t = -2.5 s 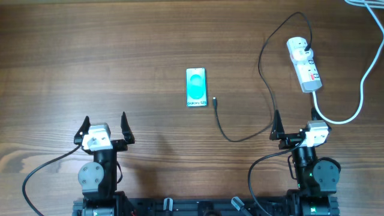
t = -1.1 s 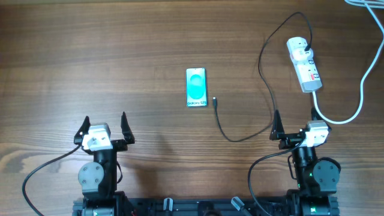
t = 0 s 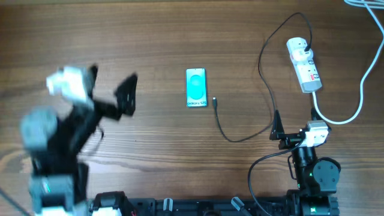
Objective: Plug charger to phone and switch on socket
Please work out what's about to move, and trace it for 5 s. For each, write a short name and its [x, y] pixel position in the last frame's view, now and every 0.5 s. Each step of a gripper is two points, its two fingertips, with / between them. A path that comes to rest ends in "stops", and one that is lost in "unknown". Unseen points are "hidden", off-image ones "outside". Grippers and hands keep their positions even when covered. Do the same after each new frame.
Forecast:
robot's left gripper: [99, 65]/[135, 73] [147, 57]/[178, 50] [179, 69]/[208, 66] [180, 80]/[206, 76] [183, 82]/[209, 79] [184, 85]/[210, 85] [181, 86]/[207, 82] [185, 87]/[211, 85] stops

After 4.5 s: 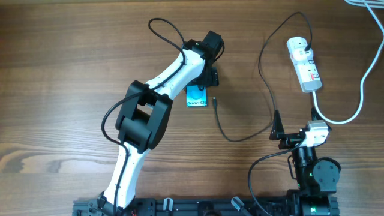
blue-screen smartphone: [196, 88] [196, 88] [196, 88] [196, 88] [196, 88] [196, 88] [197, 92] [197, 95] stops
robot's left gripper: [183, 85]/[209, 84] [184, 87]/[210, 86] [184, 88]/[210, 89] [186, 88]/[208, 89] [187, 89]/[207, 89] [188, 89]/[206, 89] [188, 94]/[207, 94] [186, 92]/[209, 91] [186, 97]/[212, 98] [185, 93]/[212, 95] [184, 93]/[211, 94]

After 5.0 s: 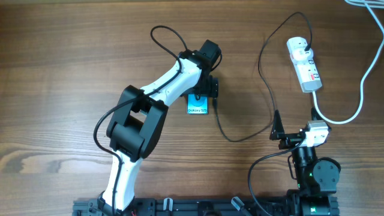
blue-screen smartphone: [197, 95] [197, 95] [196, 95] [196, 95] [196, 96] [196, 97] [195, 98] [192, 96] [195, 82] [198, 69] [198, 66]
robot's left gripper: [184, 93]/[211, 94] [185, 93]/[208, 95] [184, 94]/[210, 96] [184, 95]/[209, 96] [187, 95]/[206, 96] [187, 98]/[206, 99] [187, 100]/[205, 100] [185, 99]/[203, 94] [194, 96]/[208, 87] [196, 77]/[200, 61] [198, 74]/[199, 55]
robot's right gripper: [277, 111]/[311, 109] [277, 111]/[311, 109] [277, 111]/[311, 109] [277, 111]/[311, 109] [277, 111]/[311, 109] [277, 111]/[311, 109] [277, 111]/[311, 109] [277, 111]/[311, 109] [277, 111]/[311, 109] [277, 111]/[311, 109] [279, 108]/[315, 101]

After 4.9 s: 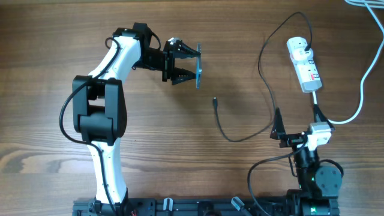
blue-screen smartphone: [198, 66] [197, 65] [197, 65] [192, 63] [188, 62] hidden hidden hidden hidden hidden [200, 53]
robot's left gripper: [198, 74]/[199, 55] [197, 74]/[199, 55] [196, 74]/[198, 53] [187, 70]/[187, 49] [192, 72]/[194, 51] [193, 73]/[195, 51] [193, 73]/[195, 51] [193, 73]/[195, 51] [193, 73]/[194, 51] [193, 73]/[194, 50] [191, 70]/[191, 48]
robot's right gripper: [278, 109]/[313, 105] [282, 97]/[326, 76] [256, 45]/[282, 44] [238, 54]/[269, 58] [186, 72]/[221, 68] [181, 68]/[208, 69] [185, 64]/[204, 66] [187, 63]/[200, 64] [192, 63]/[195, 64] [194, 62]/[195, 63] [205, 53]/[206, 54]

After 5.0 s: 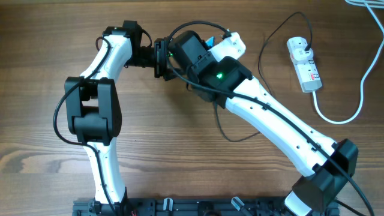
blue-screen smartphone: [200, 53] hidden hidden hidden hidden hidden [187, 53] [175, 43] [156, 39] [134, 43] [134, 43]
robot's left gripper: [191, 70]/[191, 48] [191, 67]/[191, 50] [191, 66]/[191, 51] [191, 65]/[191, 52] [191, 63]/[191, 54] [191, 59]/[191, 58] [189, 54]/[189, 54] [180, 41]/[181, 41] [135, 40]/[135, 40] [131, 42]/[131, 42] [131, 43]/[131, 43]
robot's right gripper: [205, 53]/[206, 54] [200, 62]/[200, 62] [194, 60]/[194, 60] [195, 62]/[195, 63] [195, 62]/[195, 63] [194, 58]/[194, 63] [202, 24]/[222, 51] [259, 49]/[292, 61] [224, 102]/[236, 102] [214, 104]/[222, 104] [215, 105]/[221, 104]

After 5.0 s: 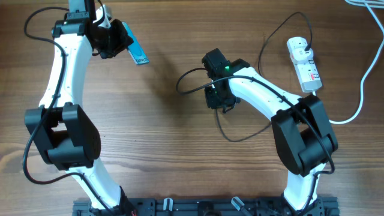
blue-screen smartphone: [134, 43] [134, 43] [134, 43] [134, 43] [134, 43] [134, 43] [136, 38] [159, 22] [177, 26] [184, 28] [185, 28]
black charger cable: [265, 81] [265, 81] [265, 81] [265, 81] [265, 81] [265, 81] [265, 81] [253, 70] [248, 67] [247, 65] [247, 64]
robot's left gripper: [131, 43]/[131, 43] [131, 43]/[131, 42] [131, 42]/[131, 42] [131, 42]/[131, 42] [131, 42]/[131, 42] [131, 42]/[131, 42] [135, 36]/[136, 36] [160, 19]/[160, 19] [180, 24]/[180, 24] [186, 26]/[186, 26] [187, 26]/[187, 26]
robot's right gripper: [215, 105]/[221, 104] [216, 108]/[221, 108] [213, 109]/[219, 108] [214, 109]/[219, 109] [214, 109]/[219, 109] [215, 109]/[218, 109] [216, 110]/[216, 110] [199, 83]/[199, 83] [189, 83]/[189, 83] [189, 75]/[189, 75] [191, 73]/[191, 73]

